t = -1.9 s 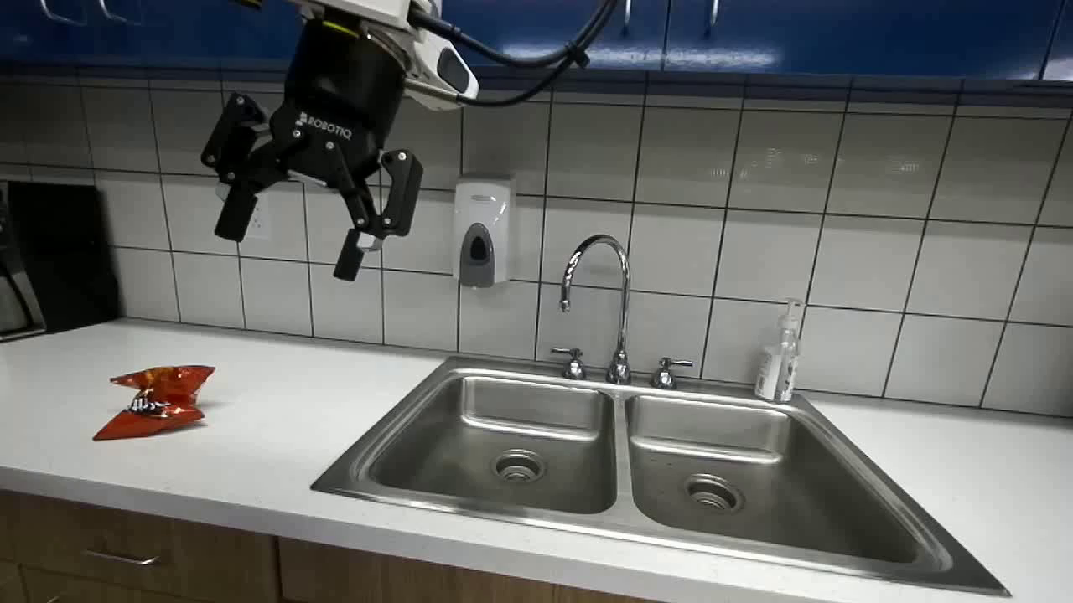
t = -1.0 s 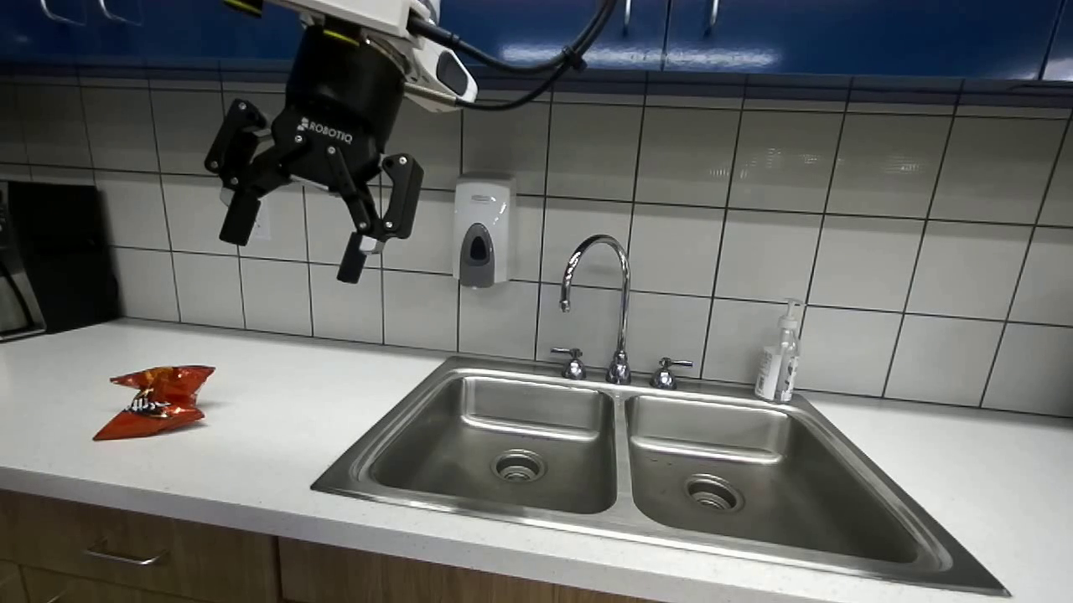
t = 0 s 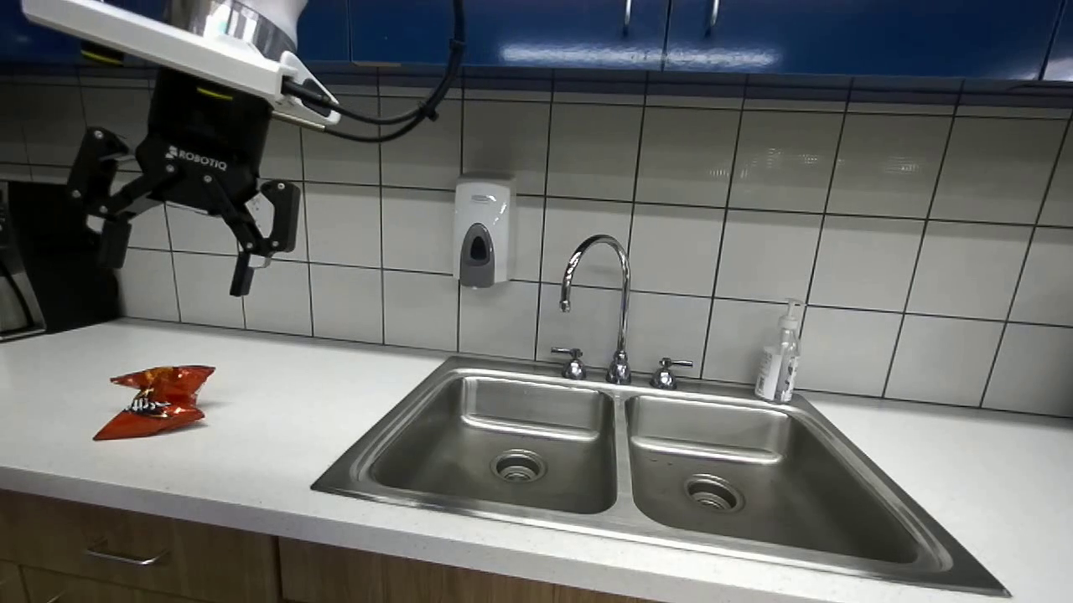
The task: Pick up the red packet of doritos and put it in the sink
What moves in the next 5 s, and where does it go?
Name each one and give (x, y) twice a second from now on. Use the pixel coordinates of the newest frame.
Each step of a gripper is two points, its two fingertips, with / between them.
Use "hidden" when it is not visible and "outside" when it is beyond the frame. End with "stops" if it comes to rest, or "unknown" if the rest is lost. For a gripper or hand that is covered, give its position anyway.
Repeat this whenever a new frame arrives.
gripper: (241, 295)/(119, 270) (167, 292)/(35, 269) (109, 298)/outside (60, 318)/outside (63, 349)/outside (94, 363)/outside (118, 359)/(26, 358) (133, 367)/(50, 366) (150, 375)/(74, 377) (153, 383)/(79, 385) (155, 384)/(84, 384)

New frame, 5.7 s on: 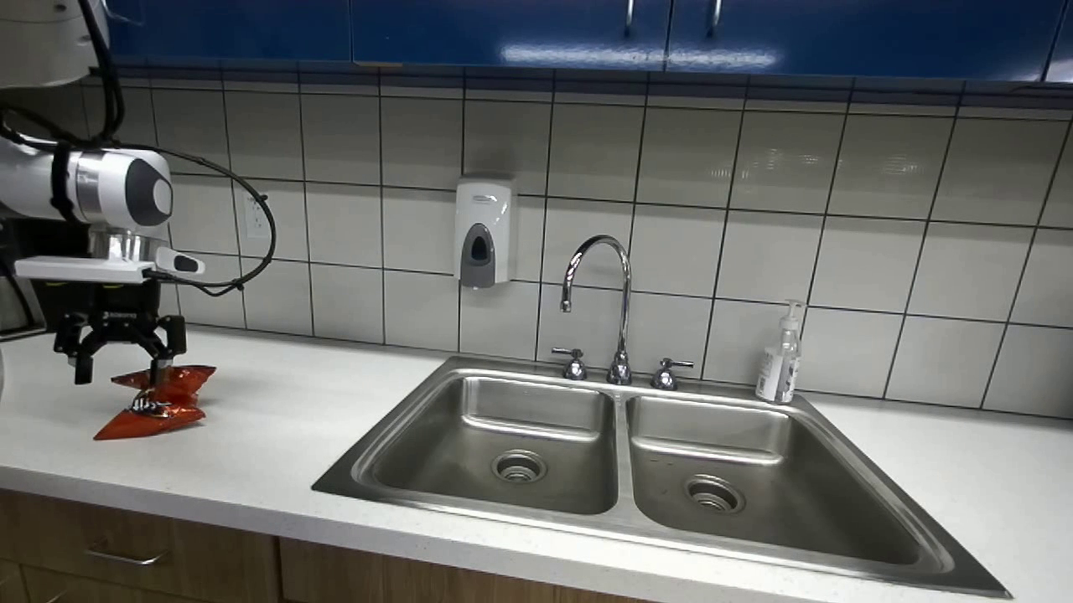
red Doritos packet: (158, 402) (158, 402) (158, 402) (158, 402) (158, 402) (158, 402) (161, 403) (166, 403) (168, 405) (169, 395) (178, 372)
gripper: (156, 384)/(87, 384) (157, 383)/(87, 383) (155, 384)/(86, 385) (155, 384)/(86, 385) (179, 396)/(111, 404) (195, 385)/(131, 399) (189, 385)/(127, 398) (173, 400)/(146, 405) (159, 408)/(158, 408) (155, 403)/(154, 403) (160, 377)/(159, 377)

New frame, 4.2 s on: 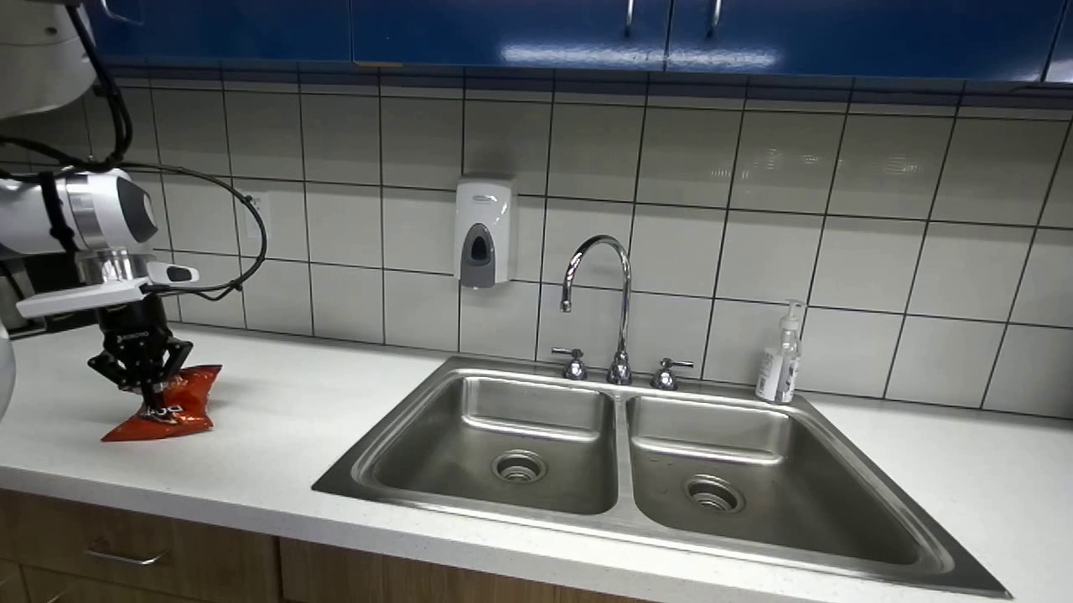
red Doritos packet: (168, 404) (169, 390) (184, 359) (206, 338) (240, 330) (289, 334) (351, 340) (401, 348) (429, 362) (452, 380) (460, 413)
gripper: (158, 408)/(157, 408) (155, 394)/(154, 394) (167, 363)/(167, 363) (186, 338)/(185, 338) (220, 332)/(219, 332) (273, 340)/(272, 340) (349, 345)/(349, 345) (389, 353)/(388, 353) (420, 365)/(420, 365) (440, 385)/(439, 385) (452, 421)/(452, 421)

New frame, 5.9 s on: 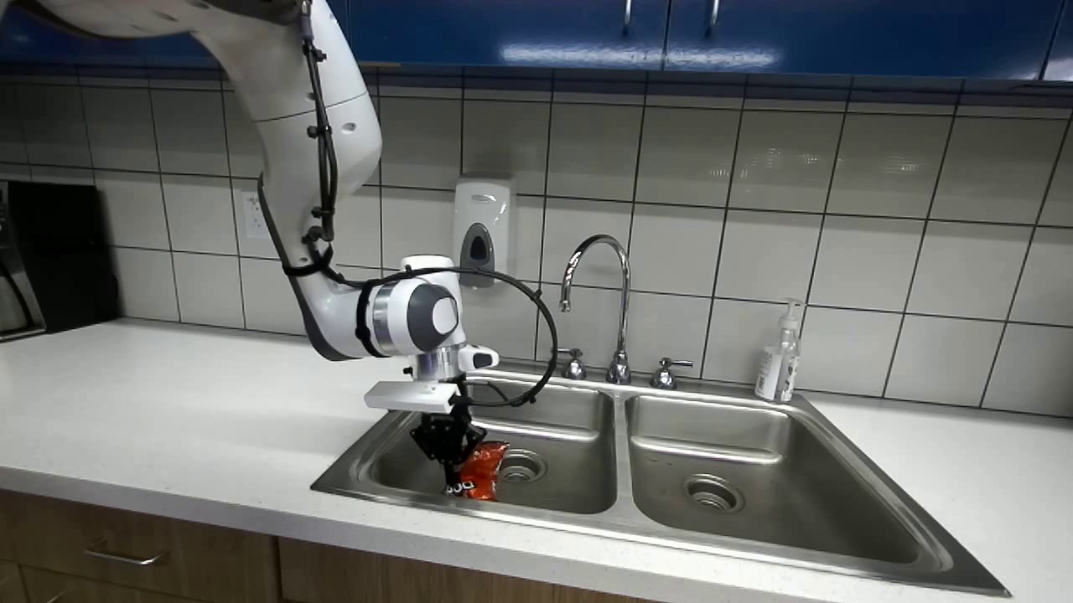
gripper: (454, 485)/(454, 485) (457, 499)/(456, 499) (463, 499)/(463, 499) (469, 495)/(459, 494) (484, 488)/(447, 484) (491, 475)/(446, 471) (494, 455)/(449, 452) (490, 420)/(446, 418) (477, 381)/(432, 382) (436, 354)/(388, 356) (404, 327)/(351, 329)

